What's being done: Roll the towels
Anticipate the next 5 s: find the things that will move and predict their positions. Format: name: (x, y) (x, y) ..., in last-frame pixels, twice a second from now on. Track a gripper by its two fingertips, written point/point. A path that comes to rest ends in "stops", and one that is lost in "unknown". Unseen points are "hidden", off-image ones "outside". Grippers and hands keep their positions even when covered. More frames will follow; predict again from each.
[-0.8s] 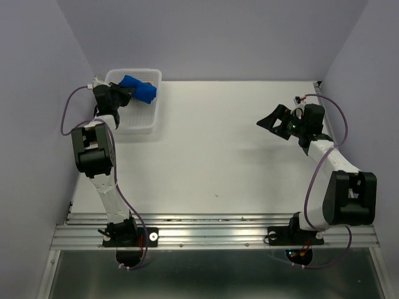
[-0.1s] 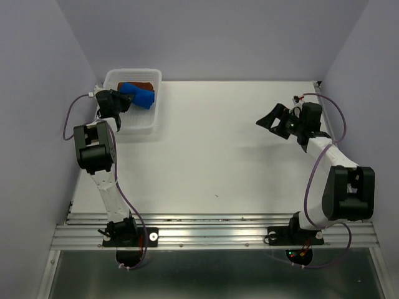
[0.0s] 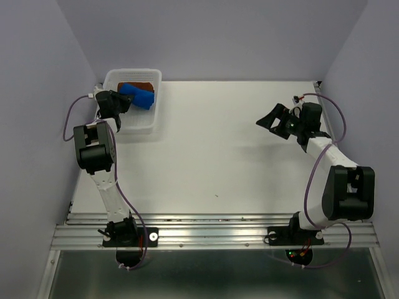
robot's left gripper: (132, 97)/(132, 96) (129, 105)/(130, 103) (128, 105)/(129, 103) (129, 107)/(130, 102) (128, 113)/(131, 99) (123, 105)/(127, 90) (122, 98)/(128, 84) (141, 92)/(150, 78) (141, 99)/(150, 85) (144, 97)/(152, 83) (139, 89)/(148, 75)

